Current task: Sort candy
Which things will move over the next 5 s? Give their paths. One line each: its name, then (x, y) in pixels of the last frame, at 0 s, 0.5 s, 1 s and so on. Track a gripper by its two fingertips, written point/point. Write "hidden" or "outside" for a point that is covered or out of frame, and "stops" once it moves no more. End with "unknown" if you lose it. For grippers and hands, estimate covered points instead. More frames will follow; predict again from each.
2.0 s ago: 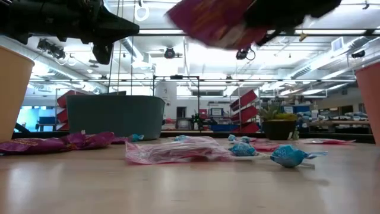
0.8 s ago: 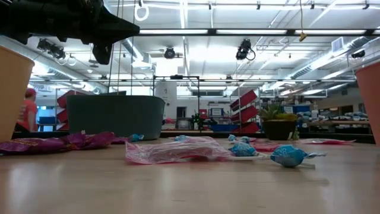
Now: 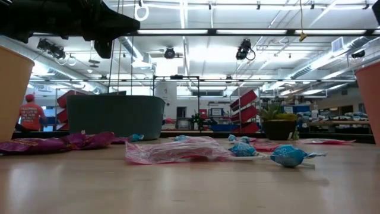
robot's left gripper: (139, 24)/(139, 24) (139, 24)/(139, 24) (139, 24)/(139, 24) (139, 23)/(139, 23) (139, 23)/(139, 23) (139, 23)/(139, 23) (139, 19)/(139, 19) (139, 12)/(139, 12) (140, 13)/(140, 13) (140, 14)/(140, 13) (140, 17)/(140, 17)
robot's right gripper: outside outside outside outside outside outside outside (143, 21)/(144, 23) (131, 60)/(132, 61) (111, 83)/(113, 84) (105, 108)/(107, 109)

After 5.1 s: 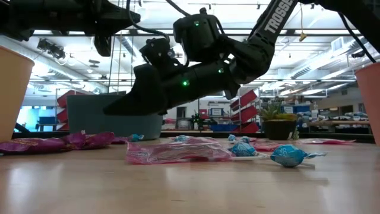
purple candy packet: (88, 141) (88, 141) (88, 141) (88, 141) (87, 141) (87, 141) (87, 141) (87, 140) (99, 141) (104, 141) (104, 141)
robot's right gripper: (105, 110)/(107, 111) (104, 120)/(109, 120) (106, 126)/(111, 123) (109, 130)/(113, 126) (110, 135)/(114, 131) (108, 134)/(112, 129) (110, 135)/(113, 132) (111, 132)/(111, 132) (126, 140)/(126, 140) (133, 119)/(133, 119) (110, 104)/(113, 101)

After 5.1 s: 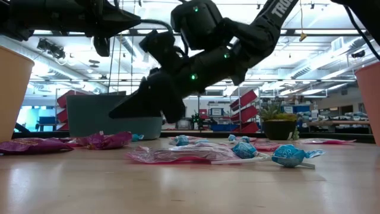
purple candy packet: (104, 141) (104, 141) (104, 141) (113, 141) (113, 139) (116, 141) (116, 141) (116, 141) (115, 141) (115, 140) (121, 135)
robot's right gripper: (111, 114)/(114, 110) (118, 135)/(122, 131) (123, 138)/(126, 135) (122, 138)/(122, 138) (139, 148)/(139, 148) (152, 141)/(152, 141) (121, 96)/(122, 96) (111, 120)/(114, 119) (121, 138)/(126, 135) (122, 153)/(124, 152) (127, 147)/(127, 147)

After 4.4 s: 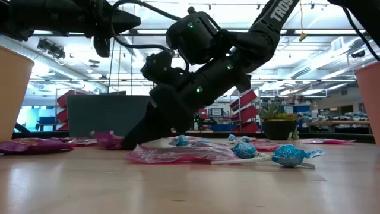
purple candy packet: (114, 141) (120, 136) (131, 128) (168, 107) (227, 71) (289, 57) (352, 43) hidden hidden hidden hidden
robot's right gripper: (122, 148)/(126, 146) (124, 150)/(124, 150) (152, 138)/(152, 138) (188, 110)/(188, 110) (251, 66)/(251, 66) (319, 43)/(319, 43) outside outside outside outside outside

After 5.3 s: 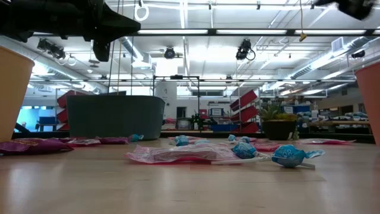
purple candy packet: (113, 140) (113, 140) (113, 140) (113, 140) (113, 140) (113, 140) (113, 140) (112, 140) (111, 140) (108, 140) (103, 140)
robot's left gripper: (140, 26)/(140, 25) (140, 25)/(140, 25) (139, 40)/(139, 40) (135, 66)/(135, 65) (126, 88)/(126, 88) (102, 117)/(102, 117) (96, 124)/(96, 124) stops
robot's right gripper: outside/(313, 1) outside (194, 8)/(196, 16) (190, 19)/(192, 26) (186, 27)/(188, 33) (172, 59)/(175, 63) (160, 75)/(164, 79) (138, 93)/(140, 94) (129, 109)/(129, 109) (118, 137)/(118, 137) (120, 144)/(120, 144)

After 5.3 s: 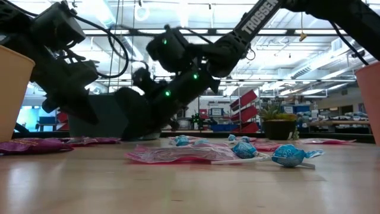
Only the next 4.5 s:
purple candy packet: (103, 140) (103, 140) (103, 140) (102, 140) (99, 140) (101, 140) (115, 143) stops
pink candy packet: (78, 142) (78, 142) (78, 142) (77, 142) (74, 142) (66, 143) (62, 143) stops
robot's left gripper: (97, 123)/(97, 123) (107, 115)/(107, 115) (89, 128)/(89, 128) (88, 127)/(88, 127) (94, 121)/(94, 121) (94, 123)/(94, 123) (103, 115)/(103, 115) (104, 115)/(104, 115) stops
robot's right gripper: (120, 134)/(120, 134) (111, 115)/(111, 115) (109, 108)/(109, 108) (109, 121)/(109, 121) (112, 141)/(112, 141) (120, 144)/(120, 144) (123, 115)/(123, 115) (109, 134)/(115, 130) (118, 146)/(126, 140) (126, 147)/(129, 145)

